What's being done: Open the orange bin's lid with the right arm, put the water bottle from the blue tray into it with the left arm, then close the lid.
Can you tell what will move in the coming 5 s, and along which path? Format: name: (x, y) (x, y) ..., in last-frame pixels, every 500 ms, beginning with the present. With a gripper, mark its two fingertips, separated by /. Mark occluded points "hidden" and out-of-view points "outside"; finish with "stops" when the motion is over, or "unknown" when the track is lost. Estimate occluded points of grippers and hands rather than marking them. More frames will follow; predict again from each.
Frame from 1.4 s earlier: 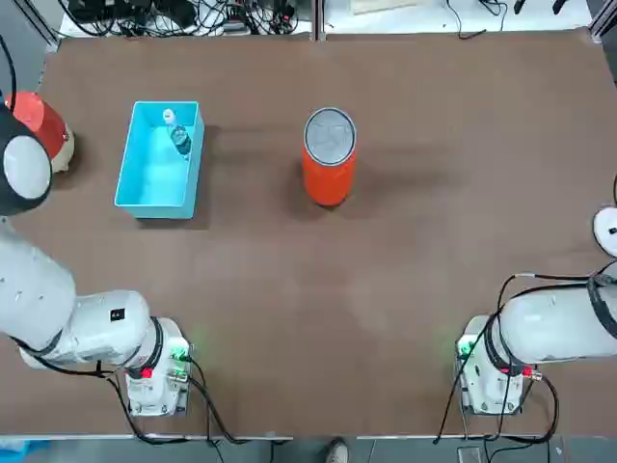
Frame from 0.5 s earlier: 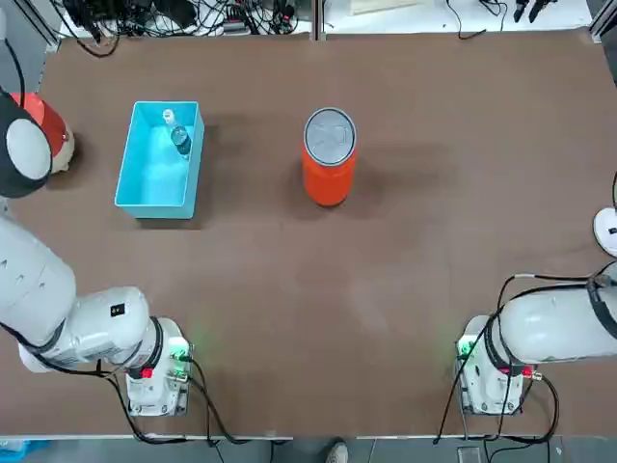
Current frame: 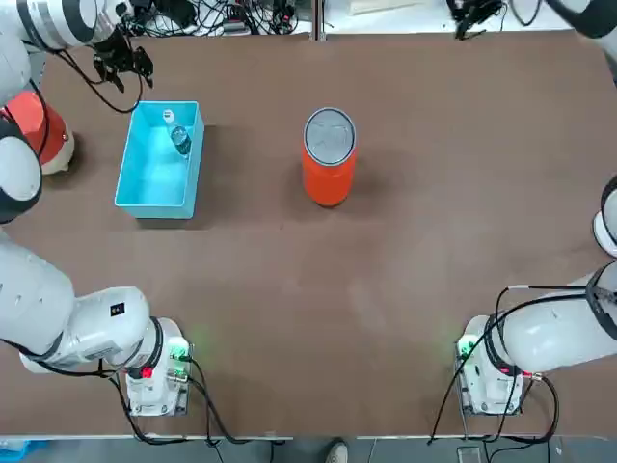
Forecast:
clear water bottle: (178, 135) (178, 135) (178, 135) (178, 135) (178, 135) (171, 120) (175, 100) (183, 79) (224, 69) (281, 79) (311, 95)
round grey bin lid: (330, 136) (330, 136) (330, 136) (330, 136) (330, 136) (329, 138) (332, 133) (337, 128) stops
left gripper: (122, 91)/(151, 86) (137, 103)/(163, 99) (152, 116)/(174, 112) (162, 121)/(175, 118) (164, 121)/(174, 118) (155, 103)/(166, 100) (159, 79)/(170, 75) (167, 54)/(178, 50) (207, 42)/(219, 38) (265, 53)/(278, 48) (297, 74)/(309, 67)
right gripper: (458, 37)/(463, 39) (406, 65)/(411, 67) (354, 94)/(358, 95) (327, 112)/(332, 113) (322, 118)/(327, 119) (321, 123)/(326, 123) (326, 113)/(331, 114) (332, 101)/(337, 102) (359, 78)/(363, 79) (366, 73)/(370, 73) (366, 73)/(370, 73)

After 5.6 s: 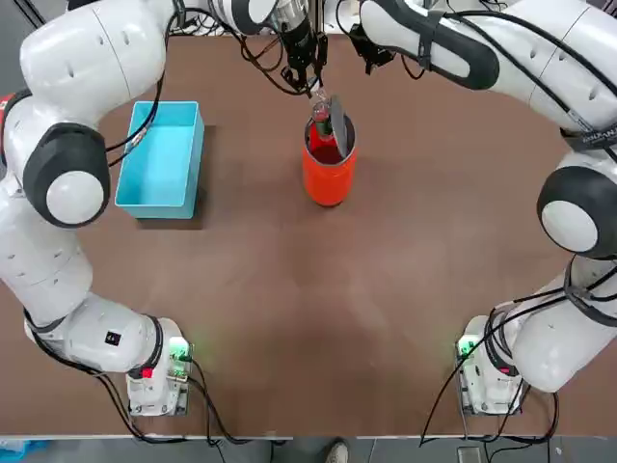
clear water bottle: (322, 115) (320, 126) (322, 159) (323, 166) (323, 166) (323, 166) hidden hidden hidden hidden hidden
round grey bin lid: (338, 126) (338, 125) (338, 125) (338, 125) (338, 126) (334, 131) (330, 136) stops
left gripper: (309, 95)/(322, 88) (303, 94)/(318, 83) (250, 66)/(274, 49) outside outside outside outside outside outside outside outside
right gripper: (366, 73)/(370, 73) (366, 73)/(370, 73) (366, 75)/(370, 75) (355, 101)/(359, 101) (340, 116)/(344, 117) (330, 123)/(334, 123) (325, 131)/(329, 132) (324, 134)/(328, 134) (323, 135)/(327, 136) (323, 134)/(327, 135) (343, 112)/(347, 113)

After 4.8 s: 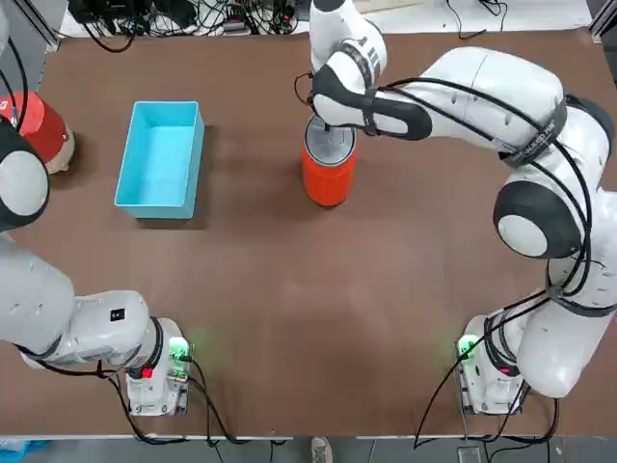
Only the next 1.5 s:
right gripper: (325, 130)/(329, 131) (371, 86)/(375, 86) (467, 48)/(472, 48) (543, 17)/(550, 18)

